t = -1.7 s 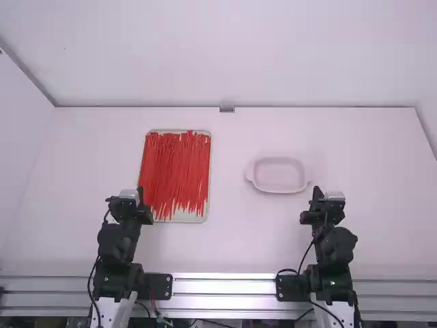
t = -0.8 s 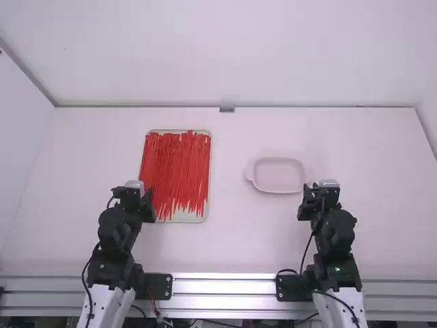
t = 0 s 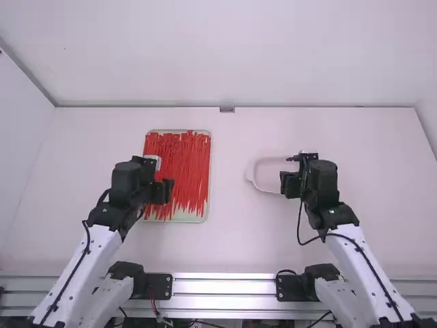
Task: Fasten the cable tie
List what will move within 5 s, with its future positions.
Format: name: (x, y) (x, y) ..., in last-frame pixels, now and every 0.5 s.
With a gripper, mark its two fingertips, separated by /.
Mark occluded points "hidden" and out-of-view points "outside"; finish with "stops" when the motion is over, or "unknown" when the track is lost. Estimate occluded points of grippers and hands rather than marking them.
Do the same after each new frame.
robot's left gripper: (154, 180)/(173, 183) (157, 171)/(182, 173) (160, 152)/(188, 153) (165, 130)/(192, 131) (175, 125)/(200, 125) (179, 131)/(200, 131) (183, 131)/(195, 131) (186, 129)/(193, 129) (186, 134)/(193, 134) stops
robot's right gripper: (282, 173)/(302, 171) (264, 169)/(290, 165) (255, 168)/(282, 162) stops

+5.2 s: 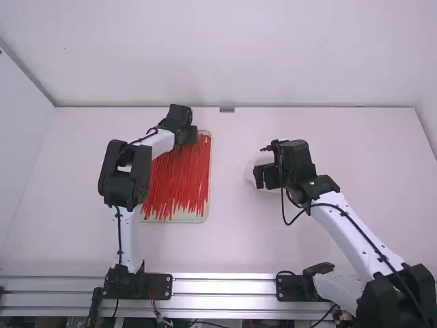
red cable tie: (180, 170) (180, 170) (180, 170) (180, 170) (180, 170) (180, 170) (180, 170) (178, 165) (179, 157) (169, 175) (170, 183)
robot's left gripper: (188, 134)/(193, 134) (188, 134)/(192, 133) (188, 134)/(192, 134) (188, 134)/(192, 134) (188, 136)/(192, 136) (190, 136)/(191, 135) (190, 134)/(190, 134) (189, 130)/(189, 130) (184, 110)/(184, 110) (166, 121)/(166, 121) (166, 146)/(166, 146)
robot's right gripper: (255, 171)/(282, 164) (255, 171)/(282, 164) (255, 171)/(282, 164) (255, 171)/(282, 164) (255, 172)/(283, 166) (255, 172)/(283, 166) (255, 172)/(283, 166) (255, 172)/(283, 166) (255, 172)/(283, 165) (254, 171)/(281, 165) (247, 169)/(273, 161)

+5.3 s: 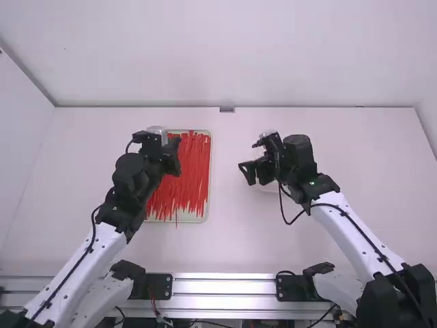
red cable tie: (177, 182) (193, 161) (204, 156) (215, 151) (220, 151) (223, 152) (244, 146) (252, 137) (256, 130) (246, 133) (236, 136)
robot's left gripper: (177, 139)/(177, 139) (197, 121)/(197, 121) (214, 114)/(214, 114) (220, 114)/(220, 114) (226, 116)/(226, 116) (228, 116)/(229, 120) (231, 97)/(244, 119) (223, 95)/(233, 129) (221, 95)/(232, 129) (215, 93)/(227, 125) (214, 98)/(224, 131)
robot's right gripper: (241, 165)/(266, 154) (228, 158)/(247, 140) (221, 161)/(234, 133) (220, 169)/(226, 135) (218, 162)/(220, 147) (220, 152)/(220, 152) (241, 141)/(241, 141) (252, 135)/(252, 135) (258, 123)/(258, 123) (244, 118)/(244, 118) (236, 129)/(236, 129)

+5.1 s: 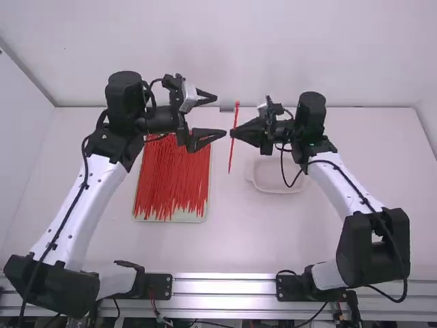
red cable tie: (234, 137) (230, 139) (227, 141) (225, 143) (226, 136) (225, 124) (223, 125) (226, 138) (217, 144) (219, 147) (217, 151)
robot's left gripper: (216, 99)/(225, 132) (223, 110)/(226, 124) (232, 116)/(233, 124) (232, 120)/(232, 120) (233, 112)/(233, 112) (229, 96)/(229, 96) (219, 86)/(219, 86) (221, 98)/(221, 98) (217, 104)/(217, 104) (216, 107)/(216, 107) (209, 106)/(209, 106)
robot's right gripper: (232, 132)/(232, 132) (223, 137)/(223, 137) (222, 138)/(222, 138) (223, 138)/(223, 138) (223, 141)/(222, 132) (237, 150)/(233, 121) (239, 154)/(235, 128) (231, 174)/(225, 141) (241, 166)/(240, 131) (228, 169)/(226, 146) (219, 173)/(217, 156)

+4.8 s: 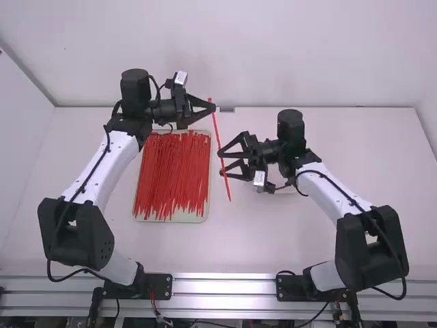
red cable tie: (220, 150) (212, 152) (211, 157) (208, 156) (208, 155) (208, 154) stops
robot's left gripper: (215, 107)/(215, 107) (207, 111)/(207, 111) (207, 116)/(207, 116) (201, 117)/(201, 117) stops
robot's right gripper: (221, 172)/(219, 154) (217, 175)/(216, 158) (213, 178)/(211, 163) (212, 178)/(211, 171) (209, 178)/(209, 176) (209, 177)/(209, 177) (209, 176)/(209, 176) (209, 174)/(209, 174) (208, 174)/(208, 174) (210, 178)/(209, 176) (210, 179)/(209, 174)

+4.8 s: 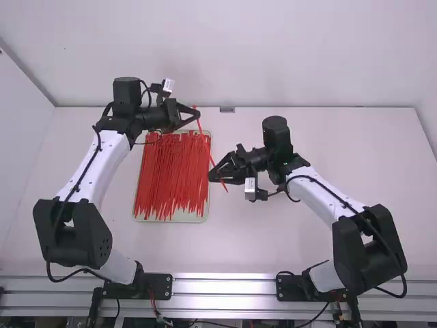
red cable tie: (208, 150) (208, 154) (208, 153) (207, 153) (207, 153) (209, 152) (213, 149) (216, 145) (218, 137) (217, 137) (214, 139)
robot's left gripper: (199, 114)/(199, 114) (200, 116)/(200, 116) (200, 115)/(200, 115) (200, 114)/(200, 114) (200, 116)/(200, 116) (200, 116)/(200, 116) (216, 119)/(216, 119) (219, 122)/(219, 122) (218, 117)/(218, 117) (217, 118)/(217, 118) (218, 123)/(218, 123)
robot's right gripper: (210, 178)/(209, 175) (213, 176)/(212, 172) (212, 177)/(211, 173) (212, 179)/(212, 177) (210, 179)/(210, 179) (209, 176)/(209, 176) (212, 167)/(212, 167) (212, 165)/(212, 165) (220, 139)/(220, 139) (214, 145)/(214, 145) (210, 145)/(210, 145)

